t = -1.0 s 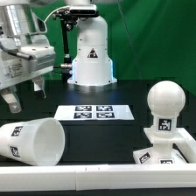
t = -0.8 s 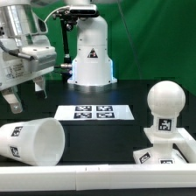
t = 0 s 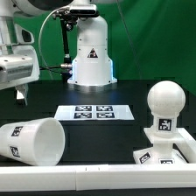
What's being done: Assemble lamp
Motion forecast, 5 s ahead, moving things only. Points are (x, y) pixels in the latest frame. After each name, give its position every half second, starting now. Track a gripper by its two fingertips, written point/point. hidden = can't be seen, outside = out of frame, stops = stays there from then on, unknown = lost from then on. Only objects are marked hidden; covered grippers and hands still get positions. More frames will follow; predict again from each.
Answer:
white lamp shade: (31, 142) (31, 142) (31, 142) (35, 142) (40, 143) (40, 143) (40, 143) (43, 144) (46, 143) (46, 140) (47, 137)
gripper: (19, 107)/outside (11, 107)/outside (12, 109)/outside (19, 122)/outside (29, 127)/(7, 134) (26, 123)/(6, 132) (26, 121)/(7, 132) (35, 128)/(17, 138) (43, 131)/(26, 142) (36, 136)/(34, 138) (36, 137)/(35, 137)

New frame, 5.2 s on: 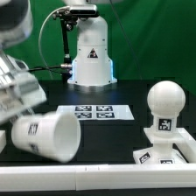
white lamp shade: (47, 136) (62, 111) (72, 105) (96, 94) (93, 82) (93, 80) (118, 74) (145, 78) (162, 92) (170, 101) (170, 108)
white lamp base with round bulb: (165, 126) (165, 126) (165, 126) (165, 126) (165, 126) (165, 126) (165, 126) (166, 125) (169, 125) stops
gripper: (34, 130)/(33, 130) (38, 103)/(38, 103) (49, 100)/(49, 100) (66, 83)/(67, 83) (56, 70)/(57, 70) (51, 64)/(53, 64) (60, 53)/(62, 53) (112, 61)/(115, 60) (132, 72)/(134, 72) (139, 73)/(141, 73) (122, 73)/(160, 74)

